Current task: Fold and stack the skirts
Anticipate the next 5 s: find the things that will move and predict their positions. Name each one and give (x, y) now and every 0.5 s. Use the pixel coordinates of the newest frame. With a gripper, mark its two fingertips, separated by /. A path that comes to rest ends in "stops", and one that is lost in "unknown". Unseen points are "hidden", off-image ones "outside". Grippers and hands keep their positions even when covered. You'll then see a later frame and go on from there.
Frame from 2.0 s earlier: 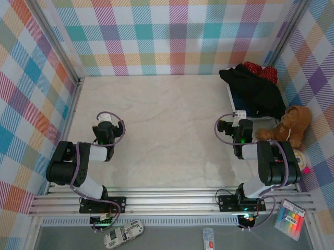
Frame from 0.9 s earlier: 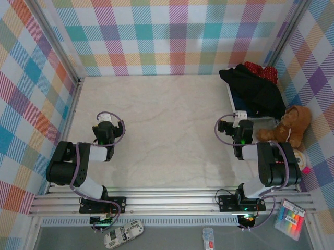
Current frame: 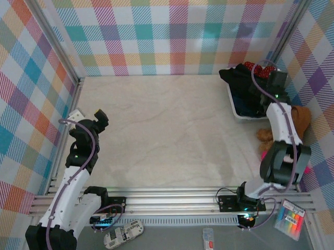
black skirt: (255, 91) (255, 91) (220, 102) (176, 119) (175, 124) (175, 124) (170, 121) (177, 117) (182, 119) (191, 113) (199, 113)
robot's left gripper: (80, 123)/(97, 112) (87, 137)/(102, 123) (102, 130)/(114, 117) (102, 120)/(116, 108) (118, 124)/(132, 113) (131, 132)/(144, 121) (132, 131)/(145, 120) (135, 127)/(147, 115) (145, 127)/(157, 118) (162, 117)/(178, 124) (169, 111)/(182, 121)
robot's right gripper: (257, 85)/(275, 93) (253, 99)/(258, 100) (201, 84)/(201, 84) (176, 97)/(176, 97) (195, 108)/(210, 110) (186, 141)/(201, 144) (179, 131)/(179, 131) (195, 114)/(195, 114) (205, 124)/(206, 124) (205, 91)/(205, 91) (196, 72)/(196, 72)

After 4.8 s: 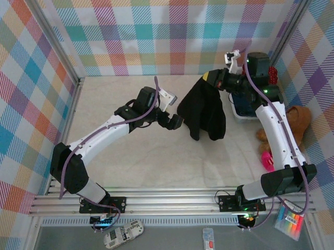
black skirt: (204, 109) (193, 117) (185, 125) (184, 130) (184, 130) (184, 130) (184, 130) (185, 131) (184, 130) (179, 119) (173, 109)
robot's left gripper: (167, 110)/(181, 119) (166, 110)/(178, 118) (157, 124)/(169, 130) (149, 130)/(161, 133) (142, 143)/(152, 137) (143, 142)/(151, 133) (144, 142)/(151, 133) (147, 145)/(151, 137) (148, 141)/(149, 141) (128, 89)/(128, 89) (120, 70)/(120, 70)
robot's right gripper: (203, 77)/(204, 77) (193, 74)/(194, 75) (207, 123)/(207, 124) (215, 135)/(220, 136) (219, 135)/(229, 145) (214, 142)/(218, 153) (216, 148)/(216, 148) (217, 154)/(217, 154) (218, 151)/(218, 151) (228, 95)/(228, 95) (217, 73)/(217, 73)

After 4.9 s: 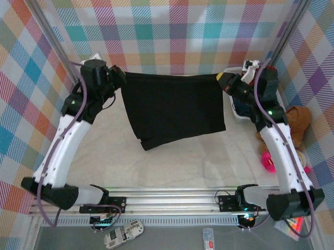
black skirt: (173, 108) (171, 116) (168, 124) (171, 131) (172, 134) (173, 131) (173, 129) (173, 128) (173, 128) (170, 124) (165, 121)
robot's left gripper: (118, 71)/(119, 71) (116, 71)/(116, 71) (111, 82)/(112, 82) (132, 87)/(148, 82) (143, 96)/(157, 88) (149, 96)/(161, 88) (149, 95)/(161, 87) (166, 100)/(178, 92) (177, 101)/(188, 92) (171, 99)/(182, 90) (168, 94)/(178, 86)
robot's right gripper: (220, 76)/(220, 76) (218, 74)/(218, 74) (215, 94)/(215, 94) (197, 91)/(207, 99) (185, 94)/(197, 102) (184, 95)/(196, 104) (187, 97)/(200, 106) (200, 130)/(215, 138) (181, 150)/(197, 153) (175, 152)/(191, 153) (160, 153)/(176, 150)

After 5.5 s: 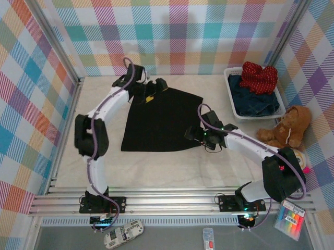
black skirt: (161, 119) (161, 119) (161, 119) (161, 119) (161, 119) (162, 119) (162, 119) (163, 121) (164, 116) (162, 110) (162, 110)
robot's left gripper: (153, 97)/(166, 88) (117, 142)/(127, 130) (118, 151)/(124, 143) (122, 151)/(127, 145) (125, 149)/(125, 149) (125, 147)/(125, 147) (125, 147)/(125, 147) (124, 148)/(124, 148) (118, 117)/(118, 117) (126, 87)/(127, 87) (130, 85)/(130, 85)
robot's right gripper: (188, 136)/(203, 143) (195, 136)/(199, 137) (195, 133)/(201, 136) (192, 131)/(203, 137) (196, 139)/(206, 144) (197, 143)/(203, 147) (196, 143)/(201, 146) (199, 149)/(199, 149) (201, 133)/(202, 133) (204, 111)/(205, 111) (202, 106)/(202, 106)

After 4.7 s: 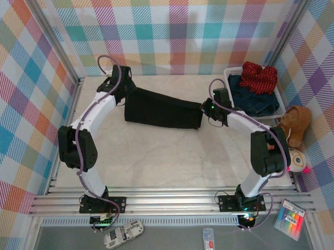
black skirt: (161, 110) (162, 109) (163, 109) (164, 109) (164, 111) (165, 118) (165, 125) stops
robot's left gripper: (126, 86)/(127, 86) (131, 87)/(132, 87) (136, 84)/(136, 84) (135, 87)/(140, 85) (139, 99)/(152, 90) (147, 106)/(159, 96) (143, 124)/(154, 112) (151, 108)/(160, 96) (147, 113)/(157, 101) (149, 112)/(159, 100) (152, 108)/(163, 99)
robot's right gripper: (203, 107)/(203, 107) (202, 108)/(202, 108) (202, 108)/(203, 109) (202, 110)/(205, 112) (189, 102)/(201, 111) (180, 109)/(192, 118) (182, 120)/(193, 128) (163, 106)/(173, 114) (166, 108)/(177, 115) (188, 111)/(202, 118) (203, 122)/(216, 133)

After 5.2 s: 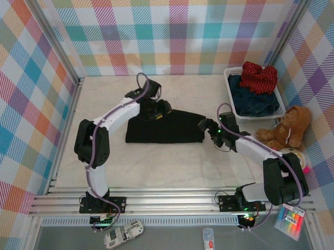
black skirt: (163, 126) (164, 126) (165, 126) (168, 124) (168, 124) (160, 124) (155, 125) (153, 129) (151, 132) stops
robot's left gripper: (161, 115)/(169, 111) (163, 136)/(168, 135) (163, 140)/(167, 139) (137, 121)/(143, 118) (140, 128)/(141, 128) (140, 128)/(141, 127) (138, 128)/(138, 128) (125, 130)/(129, 127) (125, 124)/(129, 120) (145, 137)/(149, 134) (141, 139)/(147, 135)
robot's right gripper: (201, 126)/(211, 137) (193, 130)/(202, 141) (196, 133)/(198, 136) (204, 131)/(205, 132) (203, 125)/(204, 125) (176, 108)/(177, 108) (145, 131)/(146, 130) (144, 136)/(145, 135) (146, 125)/(147, 124) (153, 112)/(153, 112) (167, 123)/(167, 123)

